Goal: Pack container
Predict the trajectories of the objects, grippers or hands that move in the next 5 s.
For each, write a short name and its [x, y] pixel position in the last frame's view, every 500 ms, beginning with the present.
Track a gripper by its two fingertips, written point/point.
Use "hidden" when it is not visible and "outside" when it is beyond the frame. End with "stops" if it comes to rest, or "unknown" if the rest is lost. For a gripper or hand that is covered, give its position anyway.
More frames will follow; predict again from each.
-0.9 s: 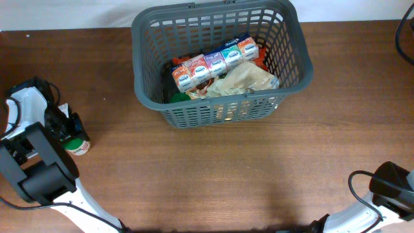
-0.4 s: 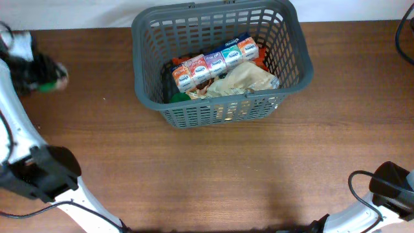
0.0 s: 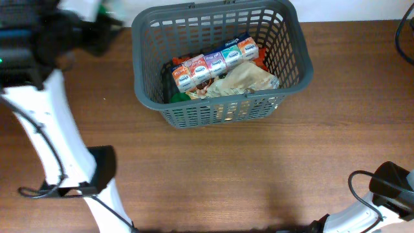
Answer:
jar with green lid: [111, 10] hidden hidden hidden hidden hidden [178, 93] stops
robot's left gripper: [106, 8]/[123, 19] [195, 56]/[202, 70] [176, 89]/[183, 100] [173, 91]/[180, 101] [175, 84]/[182, 95] [175, 86]/[182, 98] [171, 77]/[186, 101] [154, 12]/[185, 39] [14, 36]/[60, 27] [30, 100]/[60, 83] [37, 105]/[66, 88]

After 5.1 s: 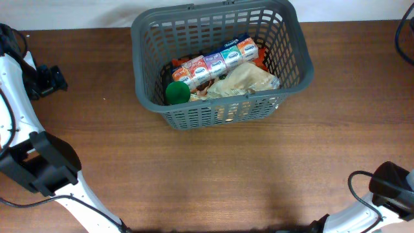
robot's left gripper: [37, 105]/[66, 88] [37, 105]/[66, 88] [37, 105]/[66, 88] [37, 105]/[66, 88] [38, 105]/[66, 88] [38, 105]/[66, 88] [38, 93]/[74, 78] [61, 98]/[104, 90] [98, 144]/[133, 138] [100, 147]/[135, 142] [100, 147]/[135, 142]
robot's right gripper: [411, 23]/outside [399, 77]/outside [317, 147]/[361, 142] [295, 156]/[329, 152] [292, 160]/[324, 155] stops

